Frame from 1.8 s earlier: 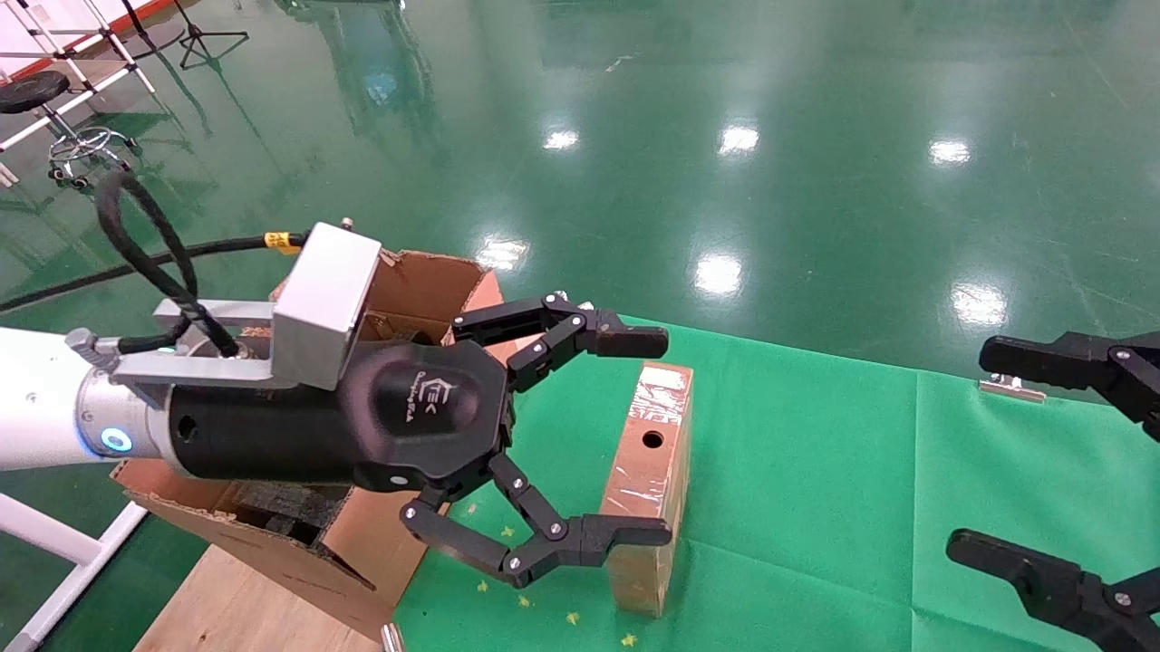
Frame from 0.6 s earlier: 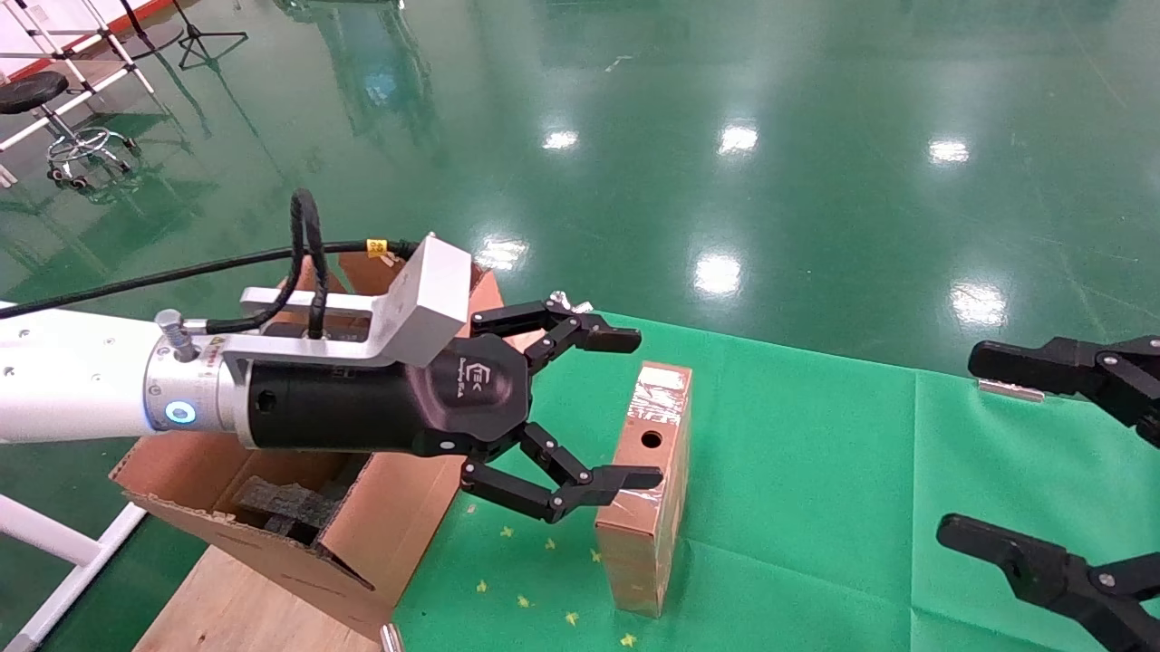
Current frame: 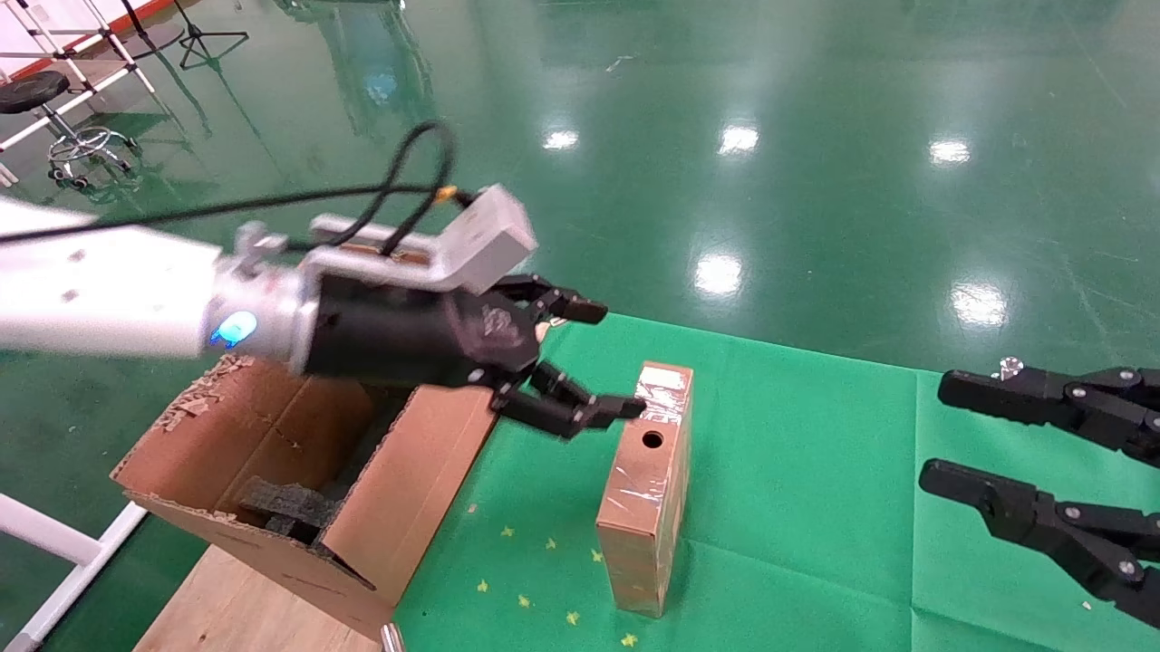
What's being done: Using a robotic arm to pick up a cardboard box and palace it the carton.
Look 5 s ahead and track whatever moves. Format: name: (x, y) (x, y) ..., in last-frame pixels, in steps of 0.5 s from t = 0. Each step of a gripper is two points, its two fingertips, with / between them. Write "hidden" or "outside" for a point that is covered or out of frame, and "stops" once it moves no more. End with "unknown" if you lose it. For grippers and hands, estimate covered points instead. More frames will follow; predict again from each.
small taped cardboard box: (647, 485) (647, 485) (647, 485) (643, 485) (642, 485) (642, 485) (642, 485) (643, 487) (643, 492) (551, 342) (381, 307)
robot's left gripper: (631, 427)/(611, 340) (654, 420)/(612, 363) (697, 461)/(641, 406) (691, 475)/(635, 415) (680, 470)/(625, 412) (684, 498)/(631, 437) (681, 498)/(630, 437) (680, 493)/(636, 442) (673, 476)/(648, 447) (584, 309)/(568, 291) (314, 236)/(298, 221)
robot's right gripper: (1104, 552)/(1125, 442) (1095, 507)/(1103, 473) (1096, 494)/(1098, 484) (1096, 494)/(1098, 484) (1096, 494)/(1098, 484) (1096, 494)/(1099, 484) (1096, 497)/(1100, 481) (1098, 527)/(1112, 457) (1118, 579)/(1145, 428) (1140, 612)/outside (1142, 616)/outside

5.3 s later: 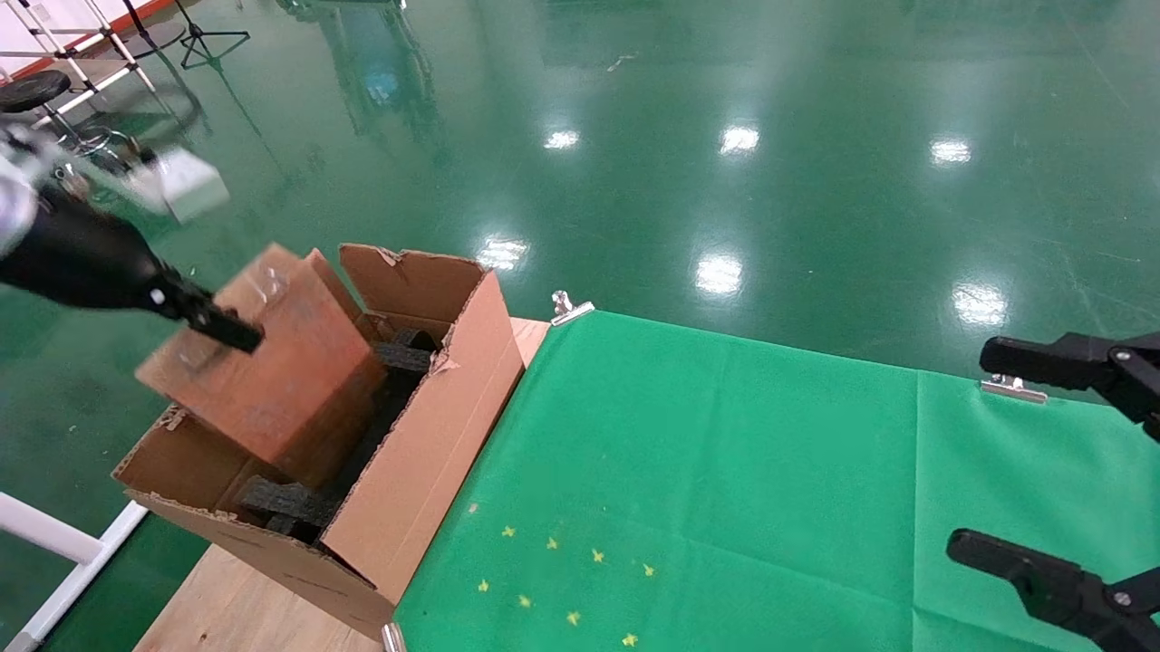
small taped cardboard box: (270, 373) (276, 396) (280, 397) (286, 390) (294, 377) (286, 424) (289, 434) (310, 442) (336, 448) (346, 451) (346, 451)
robot's left gripper: (274, 318)/(260, 306) (261, 358)/(248, 348) (265, 350)/(251, 341) (275, 341)/(263, 333) (282, 338)/(270, 331) (278, 390)/(266, 384) (279, 414)/(267, 409) (280, 417)/(263, 409) (298, 391)/(264, 375) (335, 300)/(289, 278) (358, 296)/(312, 271)

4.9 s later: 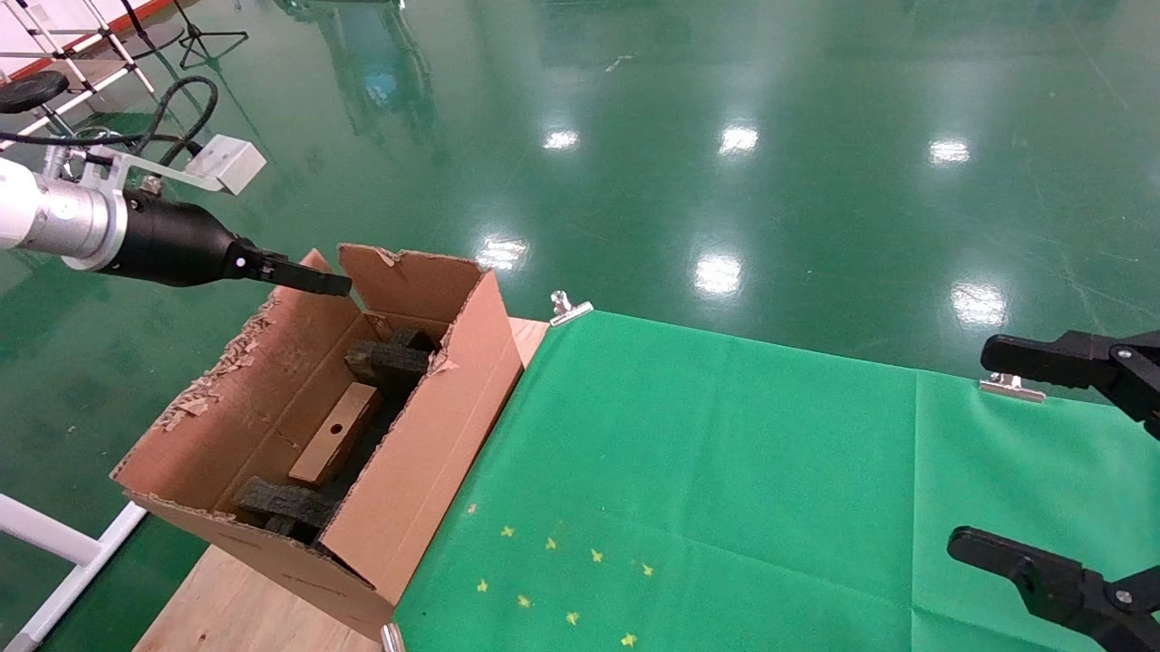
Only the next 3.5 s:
robot's left gripper: (347, 293)/(300, 269) (442, 311)/(404, 280) (542, 340)/(514, 293) (610, 387)/(593, 310) (638, 495)/(639, 357) (634, 571)/(647, 394) (636, 551)/(646, 384) (636, 546)/(646, 382)

